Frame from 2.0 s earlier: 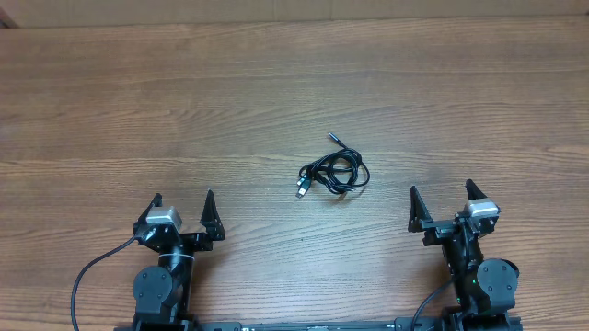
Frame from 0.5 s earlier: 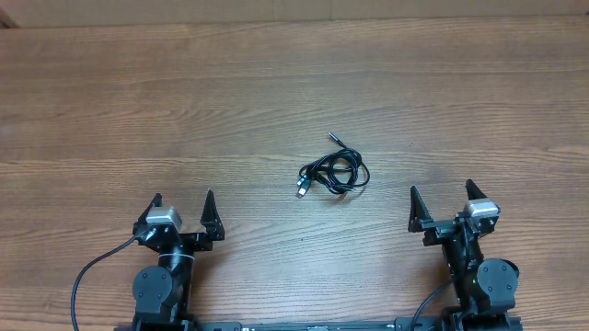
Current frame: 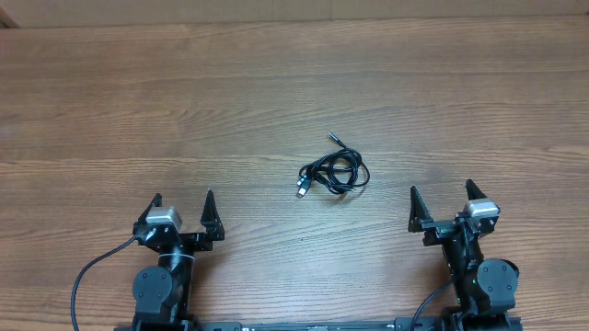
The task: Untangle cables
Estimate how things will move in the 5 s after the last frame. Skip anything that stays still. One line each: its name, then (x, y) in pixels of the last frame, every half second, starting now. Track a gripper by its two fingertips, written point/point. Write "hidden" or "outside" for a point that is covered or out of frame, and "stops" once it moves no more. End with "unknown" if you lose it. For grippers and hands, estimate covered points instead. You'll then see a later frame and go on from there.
robot's left gripper: (162, 194)/(209, 192) (162, 194)/(209, 192) (162, 194)/(209, 192) (173, 199)/(219, 200) (159, 215)/(211, 216) (165, 199)/(218, 201) (176, 196)/(226, 195) (198, 198)/(243, 195) (237, 190)/(280, 199) (249, 177)/(292, 185) (264, 169)/(304, 174)

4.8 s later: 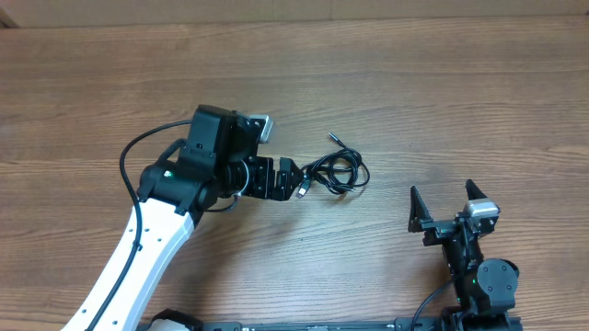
tangled black cable bundle: (336, 170) (336, 170) (336, 170) (336, 170) (336, 170) (336, 170) (337, 172) (341, 176) (320, 187) (299, 200) (293, 206)
robot's left gripper: (262, 169)/(302, 176) (266, 166)/(306, 169) (273, 152)/(312, 150) (305, 183)/(338, 171) (308, 185)/(336, 171) (309, 188)/(338, 175) (316, 189)/(332, 182) (325, 183)/(325, 183) (309, 177)/(309, 177) (279, 196)/(279, 196) (272, 203)/(272, 204)
robot's right gripper: (416, 188)/(465, 181) (416, 188)/(465, 181) (416, 188)/(465, 181) (416, 188)/(465, 181) (416, 188)/(465, 181) (416, 188)/(465, 181) (416, 188)/(465, 181) (416, 188)/(465, 181) (416, 188)/(465, 181) (416, 187)/(464, 182) (410, 205)/(449, 199)

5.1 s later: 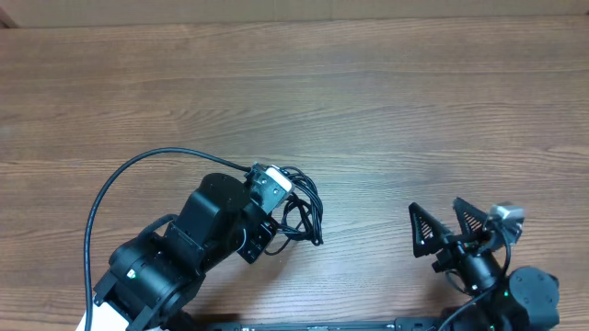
tangled black cable bundle: (292, 207) (299, 193) (320, 193) (340, 194) (348, 193) (354, 191) (357, 192) (358, 197) (360, 199) (363, 201) (345, 181)
robot's left gripper: (272, 203)/(272, 204) (278, 191)/(278, 191) (283, 182)/(283, 182) (322, 188)/(322, 188) (341, 191)/(341, 191) (305, 167)/(342, 209) (281, 162)/(325, 201) (311, 166)/(339, 206) (347, 174)/(361, 201) (368, 197)/(369, 198) (354, 182)/(355, 184)
robot's right gripper: (414, 206)/(453, 200) (378, 199)/(408, 197) (364, 203)/(379, 189) (366, 212)/(370, 190) (368, 199)/(368, 196) (372, 183)/(372, 183) (367, 200)/(367, 200) (368, 217)/(368, 217) (368, 221)/(368, 221) (369, 220)/(369, 220) (370, 238)/(366, 190)

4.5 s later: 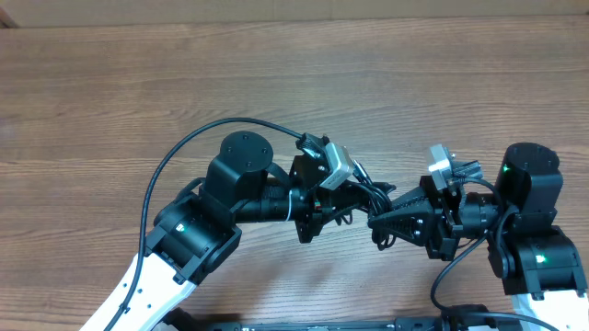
tangled black cable bundle: (363, 201) (345, 181) (327, 161) (317, 144) (335, 145) (353, 145) (368, 145) (370, 147) (371, 145) stops
robot's left gripper: (368, 197)/(369, 198) (354, 182)/(355, 184) (313, 159)/(314, 160) (305, 137)/(306, 137) (310, 131)/(311, 131) (351, 140)/(352, 140) (358, 141)/(358, 141) (359, 142)/(359, 142) (362, 147)/(363, 147) (334, 136)/(363, 137) (326, 134)/(346, 134)
robot's right gripper: (369, 220)/(369, 220) (370, 238)/(366, 190) (362, 210)/(374, 180) (361, 198)/(373, 182) (363, 185)/(371, 171) (363, 184)/(370, 170) (366, 179)/(368, 174) (365, 180)/(369, 173) (369, 165)/(370, 163) stops

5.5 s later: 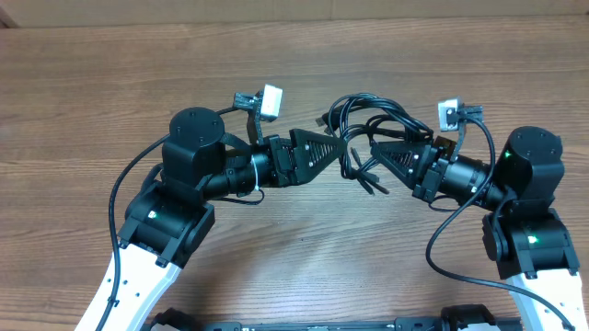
tangled black cable bundle: (372, 136) (371, 141) (370, 143) (369, 141) (358, 131) (365, 138) (370, 136) (374, 131) (378, 133) stops
robot's left gripper: (322, 149)/(345, 146) (337, 142)/(353, 137) (346, 136)/(347, 136) (346, 135)/(346, 135) (341, 128)/(342, 128) (355, 141)/(355, 141) (362, 134)/(362, 134) (363, 134)/(363, 135) (376, 145)/(377, 145) (373, 140)/(389, 156) (370, 142)/(389, 159)
robot's right gripper: (375, 148)/(375, 148) (371, 159)/(371, 159) (371, 159)/(371, 159) (359, 173)/(367, 158) (356, 181)/(370, 170) (358, 180)/(363, 166) (366, 145)/(371, 155) (377, 122)/(374, 147) (376, 131)/(375, 138) stops

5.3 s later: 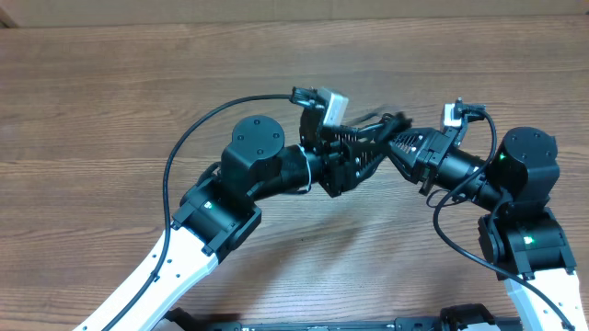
tangled black cable bundle: (374, 141) (368, 147) (349, 136) (326, 123) (290, 141) (261, 159) (265, 178) (267, 180) (278, 172) (284, 169) (292, 171)
robot's left gripper: (375, 138)/(391, 150) (384, 138)/(385, 138) (334, 105)/(335, 105) (331, 109)/(331, 109) (274, 130)/(275, 130) (265, 135)/(265, 134) (260, 155)/(260, 154) (258, 159)/(259, 158) (264, 161)/(264, 160) (266, 166)/(266, 166) (271, 172)/(271, 172)
robot's right gripper: (375, 137)/(375, 137) (371, 143)/(371, 143) (360, 168)/(360, 168) (356, 171)/(358, 172) (343, 176)/(358, 177) (295, 210)/(328, 196) (286, 202)/(327, 187) (295, 200)/(332, 189) (300, 194)/(331, 188) (305, 178)/(333, 177) (309, 167)/(310, 167)

